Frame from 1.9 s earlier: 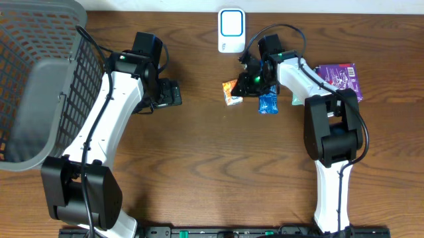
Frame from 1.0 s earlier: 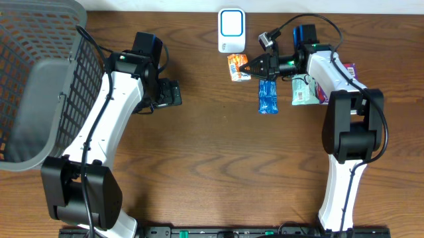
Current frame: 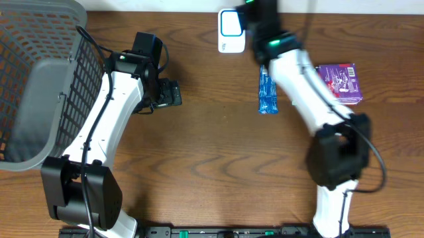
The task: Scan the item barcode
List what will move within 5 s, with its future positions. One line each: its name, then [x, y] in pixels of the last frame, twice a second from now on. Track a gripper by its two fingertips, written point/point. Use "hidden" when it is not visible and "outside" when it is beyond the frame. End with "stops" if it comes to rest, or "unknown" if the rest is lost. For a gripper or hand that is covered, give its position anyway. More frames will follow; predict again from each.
small orange packet: hidden hidden hidden [405, 62] [417, 99] hidden hidden hidden hidden hidden hidden
blue Oreo packet: [268, 87] [268, 87] [268, 87] [268, 87] [268, 87] [268, 87] [268, 87] [268, 87] [268, 86] [268, 86] [278, 87]
right gripper: [238, 13]/[240, 17] [235, 15]/[237, 19] [260, 20]/[262, 24] [376, 49]/[378, 52] [417, 85]/[419, 89] [398, 76]/[407, 87] [342, 62]/[359, 75] [278, 70]/[295, 76] [266, 86]/[276, 90] [269, 90]/[272, 93] [274, 88]/[278, 89]

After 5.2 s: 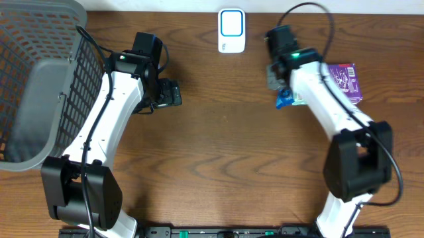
blue Oreo packet: [284, 86] [276, 97] [269, 100] [267, 100] [267, 97] [278, 89] [271, 100] [255, 103] [249, 104] [248, 103] [244, 79]
right gripper: [277, 85]/[282, 86] [257, 108]/[266, 104] [264, 90]/[277, 89] [263, 88]/[278, 92] [265, 93]/[270, 95] [271, 85]/[276, 85] [253, 101]/[260, 99] [241, 90]/[253, 88] [241, 91]/[255, 91] [245, 96]/[253, 97] [241, 72]/[245, 74]

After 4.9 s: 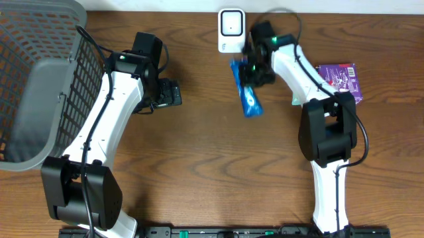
blue Oreo packet: [246, 89] [238, 38] [253, 29] [348, 55] [405, 79] hidden hidden hidden [422, 109] stops
mint green packet: [305, 86] [305, 86] [305, 86] [305, 86] [305, 86] [305, 86] [305, 86] [305, 86] [298, 86] [289, 85] [280, 85]
right gripper: [242, 81]/[247, 83] [234, 37]/[237, 40] [252, 23]/[255, 26] [347, 39]/[352, 42] [404, 54]/[408, 58] [394, 60]/[402, 68] [372, 65]/[385, 78] [346, 69]/[364, 86] [315, 74]/[330, 84] [294, 80]/[305, 86] [274, 85]/[281, 88]

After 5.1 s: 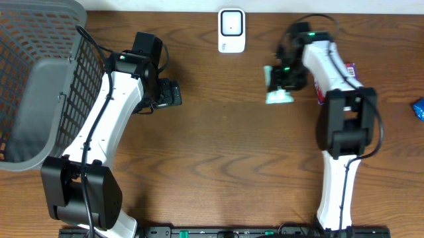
mint green packet: [278, 85] [247, 93] [241, 94] [238, 95] [236, 95] [235, 96] [257, 88] [270, 87] [270, 87] [271, 86] [279, 84]
right gripper: [270, 87]/[276, 88] [240, 88]/[250, 90] [242, 81]/[257, 82] [239, 85]/[252, 88] [232, 86]/[243, 89] [235, 91]/[240, 92] [253, 81]/[257, 83] [259, 80]/[271, 80] [266, 77]/[282, 78] [262, 80]/[277, 83] [265, 82]/[275, 83]

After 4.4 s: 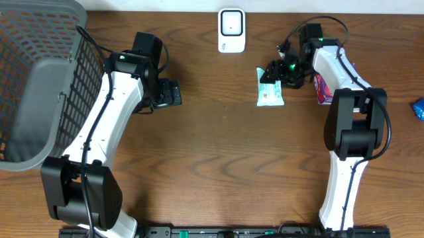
mint green packet: [270, 87] [277, 85] [285, 83] [266, 85] [257, 94] [260, 91] [261, 90] [250, 100] [250, 100] [249, 101] [246, 102]
right gripper: [261, 80]/[277, 83] [264, 82]/[275, 83] [267, 84]/[273, 83] [243, 97]/[249, 95] [234, 99]/[240, 98] [235, 97]/[242, 95] [234, 109]/[242, 103] [220, 117]/[231, 109] [241, 97]/[255, 93] [251, 89]/[264, 88] [247, 99]/[252, 100]

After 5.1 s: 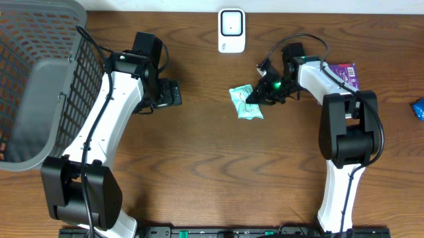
mint green packet: [246, 102] [240, 72] [234, 42] [233, 18] [325, 40] [415, 79] [412, 93] [412, 93] hidden hidden [412, 91]
purple pack: [338, 84] [338, 84] [338, 84] [338, 84] [338, 84] [338, 84] [338, 84] [333, 83] [319, 79] [310, 74] [300, 70]
right gripper: [246, 100]/[250, 102] [240, 74]/[243, 76] [234, 48]/[237, 50] [233, 25]/[236, 28] [329, 34]/[332, 38] [411, 63]/[415, 67] [401, 65]/[411, 78] [352, 73]/[374, 90] [314, 77]/[333, 90] [303, 59]/[321, 69] [295, 48]/[311, 55]

